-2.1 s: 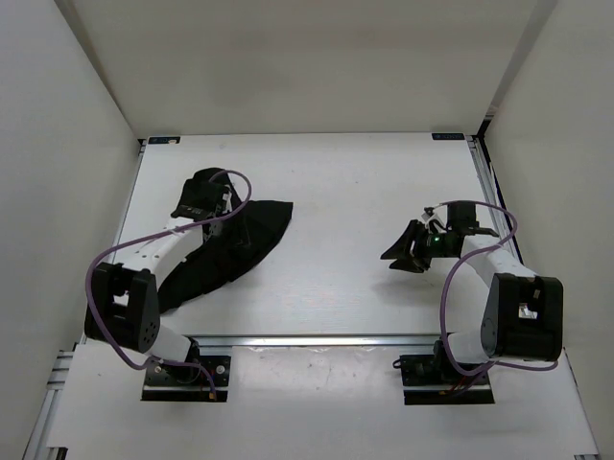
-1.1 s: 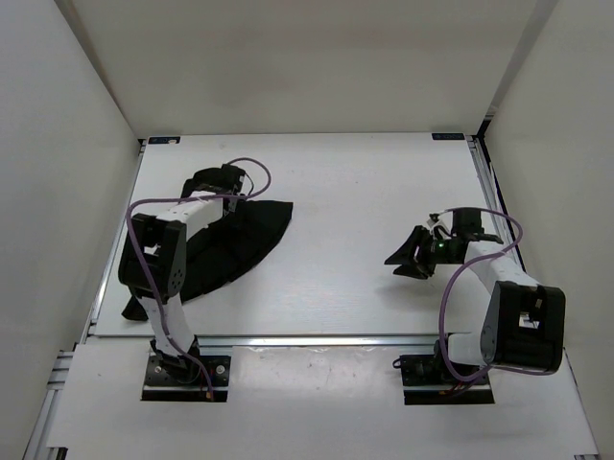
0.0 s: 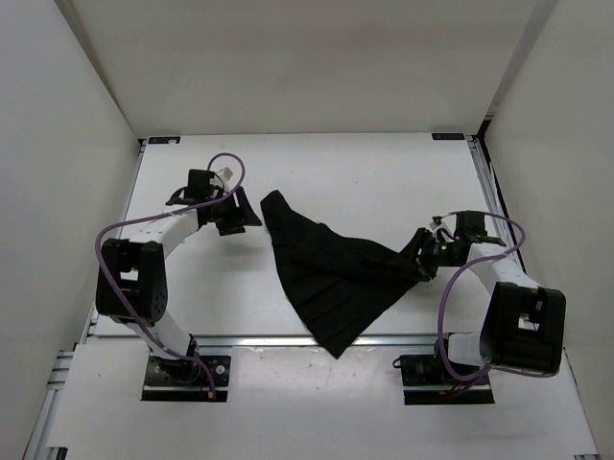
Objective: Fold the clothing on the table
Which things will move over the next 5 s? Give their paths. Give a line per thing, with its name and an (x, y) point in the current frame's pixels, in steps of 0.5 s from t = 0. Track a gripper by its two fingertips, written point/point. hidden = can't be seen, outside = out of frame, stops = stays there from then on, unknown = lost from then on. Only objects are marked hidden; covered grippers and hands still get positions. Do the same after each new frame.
black pleated skirt: (334, 274) (335, 274) (335, 274) (335, 274) (335, 274) (337, 274) (321, 260) (305, 246) (292, 235) (292, 235) (292, 242)
robot's left gripper: (247, 229)/(262, 223) (284, 225)/(299, 218) (274, 259)/(291, 259) (294, 277)/(308, 273) (291, 279)/(306, 276) (311, 263)/(311, 263) (286, 197)/(286, 197) (283, 195)/(283, 195) (283, 147)/(293, 134) (268, 210)/(271, 209) (276, 229)/(276, 229)
robot's right gripper: (388, 263)/(395, 272) (405, 243)/(415, 251) (410, 261)/(420, 270) (407, 261)/(417, 270) (410, 263)/(420, 272) (412, 263)/(423, 273) (408, 262)/(418, 271) (383, 266)/(392, 273) (381, 264)/(390, 271) (376, 266)/(380, 269) (390, 257)/(396, 262)

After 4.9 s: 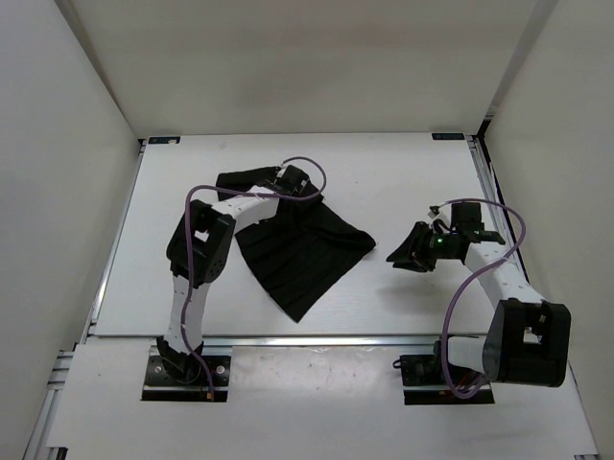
black pleated skirt: (292, 235) (296, 286) (290, 287) (289, 274) (289, 274) (289, 274) (297, 265) (304, 256) (312, 253) (322, 258) (331, 263)
robot's left gripper: (276, 223)/(276, 223) (275, 274)/(275, 274) (275, 290)/(275, 290) (283, 288)/(283, 288) (246, 192)/(254, 189) (246, 230)/(247, 229) (251, 264)/(251, 264) (239, 222)/(254, 216) (228, 209)/(243, 204) (241, 205)/(254, 199) (265, 204)/(265, 204)
robot's right gripper: (388, 259)/(393, 263) (379, 267)/(379, 267) (358, 252)/(358, 252) (357, 209)/(358, 209) (367, 229)/(372, 231) (349, 289)/(349, 289) (355, 250)/(355, 250) (363, 218)/(372, 220) (378, 197)/(386, 201) (377, 206)/(384, 210) (386, 189)/(395, 195)

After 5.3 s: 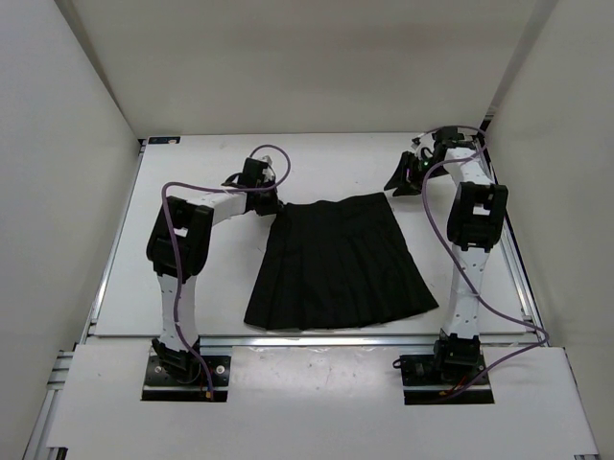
black pleated skirt: (338, 266) (338, 267) (335, 266) (332, 270) (333, 271) (332, 247) (330, 208) (328, 170) (330, 220) (330, 232) (329, 232)
robot's left gripper: (283, 211)/(283, 211) (285, 212)/(285, 212) (277, 209)/(277, 209) (282, 210)/(282, 210) (270, 208)/(270, 208) (253, 255)/(253, 255) (276, 162)/(276, 162) (262, 127)/(262, 127) (265, 221)/(265, 221) (265, 198)/(265, 198) (260, 166)/(260, 166)
robot's right gripper: (385, 189)/(392, 194) (384, 196)/(390, 200) (389, 197)/(395, 200) (355, 205)/(355, 205) (387, 189)/(387, 189) (376, 248)/(376, 248) (394, 160)/(394, 160) (408, 136)/(408, 136) (401, 224)/(401, 224) (404, 205)/(404, 205) (409, 175)/(409, 175)

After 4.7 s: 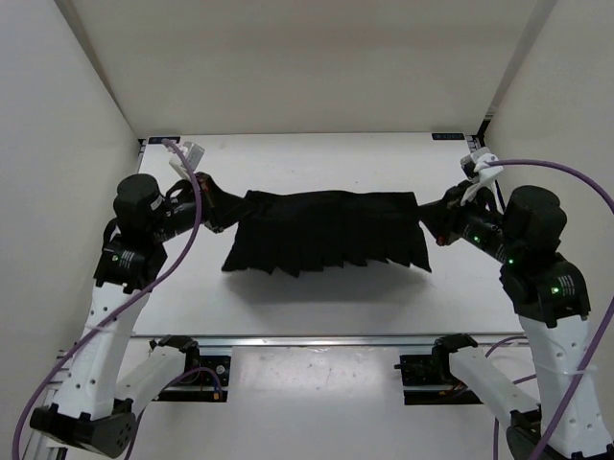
black pleated skirt: (328, 231) (329, 232) (329, 240) (330, 253) (328, 256) (326, 259) (322, 261) (312, 262) stops
robot's left gripper: (255, 202)/(255, 202) (266, 162)/(266, 162) (274, 167)/(274, 167) (267, 201)/(267, 201) (267, 208)/(267, 208) (267, 183)/(267, 183) (257, 249)/(258, 248) (237, 208)/(244, 198) (245, 218)/(255, 210) (229, 241)/(241, 235) (241, 265)/(254, 260)
robot's right gripper: (414, 206)/(414, 206) (400, 174)/(400, 174) (390, 170)/(390, 170) (395, 201)/(395, 201) (399, 220)/(399, 220) (398, 189)/(398, 189) (383, 271)/(386, 272) (377, 256)/(386, 259) (357, 245)/(364, 248) (383, 273)/(383, 273) (384, 283)/(384, 283)

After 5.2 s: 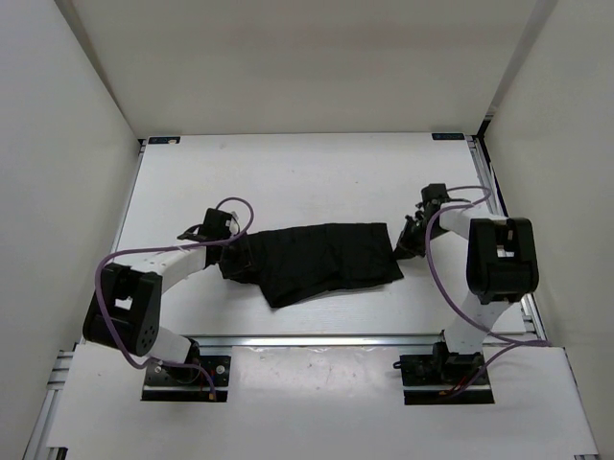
black pleated skirt: (315, 260) (315, 260) (315, 260) (315, 260) (315, 260) (315, 260) (315, 256) (316, 252) (317, 247) (314, 236) (312, 236)
robot's left gripper: (245, 274)/(259, 269) (239, 238)/(251, 231) (242, 255)/(252, 247) (249, 254)/(256, 248) (249, 262)/(257, 256) (253, 256)/(254, 256) (255, 255)/(255, 255) (252, 242)/(252, 242) (259, 219)/(259, 219) (255, 191)/(255, 191) (248, 185)/(250, 176)
robot's right gripper: (391, 259)/(391, 259) (379, 232)/(384, 234) (387, 253)/(391, 255) (390, 254)/(394, 256) (392, 253)/(396, 255) (392, 254)/(396, 256) (393, 257)/(393, 257) (388, 263)/(388, 263) stops

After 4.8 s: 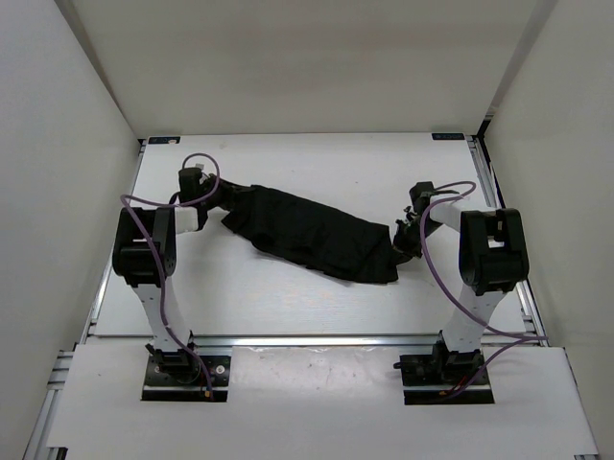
black pleated skirt: (311, 235) (314, 237) (314, 237) (317, 238) (320, 250) stops
robot's left gripper: (253, 189)/(253, 189) (229, 184)/(231, 174) (252, 211)/(257, 204) (254, 222)/(256, 220) (258, 261)/(260, 260) (247, 253)/(249, 251) (254, 256)/(256, 255) (255, 271)/(266, 263) (252, 285)/(263, 278) (259, 281)/(269, 274) (266, 280)/(269, 277)
robot's right gripper: (389, 267)/(389, 267) (394, 267)/(394, 267) (363, 226)/(364, 226) (347, 222)/(347, 222) (352, 231)/(356, 232) (327, 256)/(330, 256) (333, 284)/(333, 284) (343, 246)/(343, 247) (365, 237)/(366, 237) (369, 237)/(369, 237) (375, 236)/(375, 236)

